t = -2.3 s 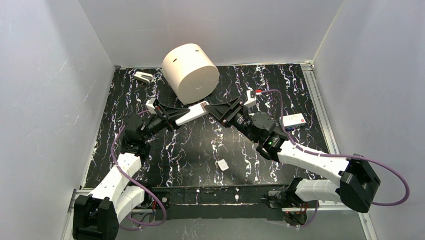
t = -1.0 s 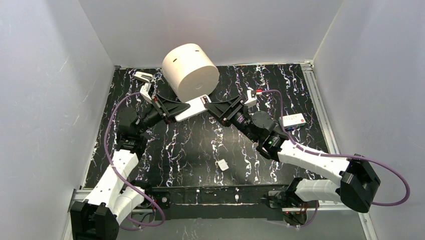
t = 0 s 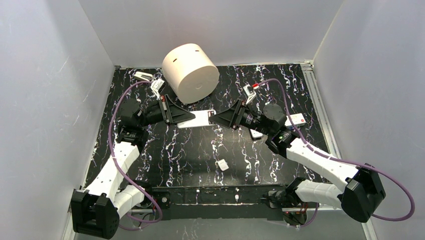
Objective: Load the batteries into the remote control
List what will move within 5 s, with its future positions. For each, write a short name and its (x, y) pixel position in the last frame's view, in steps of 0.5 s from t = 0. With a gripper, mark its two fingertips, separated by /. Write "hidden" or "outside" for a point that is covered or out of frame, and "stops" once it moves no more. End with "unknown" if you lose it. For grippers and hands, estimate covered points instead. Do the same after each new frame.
white remote control: (196, 119) (197, 121) (196, 122) (192, 127) (181, 136) (173, 139) (173, 140) (179, 138) (192, 132) (196, 128) (198, 125)
small white battery cover: (222, 164) (222, 164) (222, 164) (222, 164) (222, 164) hidden hidden (220, 148) (213, 117) (208, 118) (209, 122)
robot's left gripper: (194, 116)/(194, 116) (194, 119)/(194, 119) (194, 119)/(194, 119) (191, 124)/(191, 123) (181, 133)/(182, 132) (174, 136)/(176, 135) (174, 137)/(175, 136) (179, 135)/(180, 134) (193, 127)/(193, 126) (196, 124)/(196, 123) (196, 122)/(196, 121)
robot's right gripper: (210, 117)/(213, 118) (211, 122)/(212, 122) (209, 122)/(214, 120) (223, 117)/(232, 118) (221, 158)/(231, 157) (215, 168)/(222, 166) (218, 165)/(219, 165) (216, 149)/(216, 149) (210, 114)/(210, 114) (208, 115)/(208, 115) (209, 118)/(209, 118)

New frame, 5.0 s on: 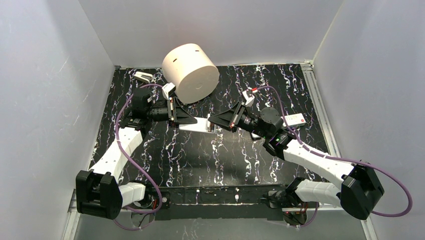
robot's right gripper: (209, 118)/(209, 118) (210, 119)/(210, 119) (210, 118)/(210, 118) (210, 118)/(210, 118) (210, 117)/(210, 117) (210, 117)/(210, 117) (213, 117)/(213, 117) (213, 117)/(213, 117) (215, 117)/(215, 118) (215, 116)/(216, 118) (215, 118)/(217, 123)

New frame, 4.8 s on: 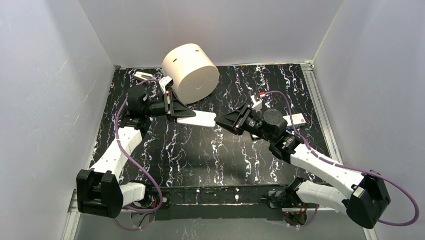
white remote control: (197, 119) (197, 119) (197, 119) (196, 118) (195, 116) (199, 123) (198, 130) (196, 133) (194, 137) (193, 136) (194, 131)
small white battery cover: (211, 120) (212, 121) (212, 121) (209, 121) (206, 121) (209, 130) (207, 140) (204, 144) (200, 147) (200, 146) (199, 142)
robot's left gripper: (195, 115)/(195, 114) (195, 116)/(195, 115) (196, 116)/(196, 115) (195, 114)/(195, 114) (195, 110)/(195, 109) (204, 119)/(204, 119) (202, 125)/(202, 125) (199, 130)/(199, 131) (196, 132)/(196, 133) (196, 132)/(196, 133) (182, 123)/(194, 127)
robot's right gripper: (215, 118)/(216, 121) (213, 118)/(215, 123) (213, 120)/(213, 121) (209, 118)/(209, 119) (203, 119)/(204, 120) (206, 124)/(208, 126) (202, 135)/(204, 132) (198, 141)/(199, 137) (200, 146)/(201, 142) (197, 146)/(197, 144) (200, 138)/(201, 137)

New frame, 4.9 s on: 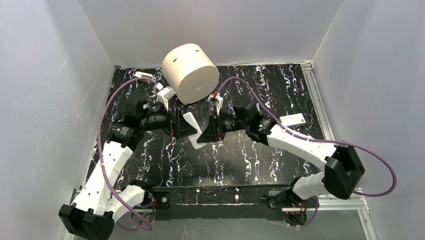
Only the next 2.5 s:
white remote control: (194, 131) hidden (227, 135) stops
robot's left gripper: (186, 125)/(196, 130) (161, 124)/(179, 122) (157, 124)/(176, 123) (155, 126)/(174, 125) (147, 126)/(166, 124) (121, 130)/(143, 126)
robot's right gripper: (198, 140)/(199, 139) (230, 136)/(233, 135) (234, 136)/(238, 135) (228, 143)/(236, 138) (231, 131)/(246, 128) (286, 105)/(312, 109)

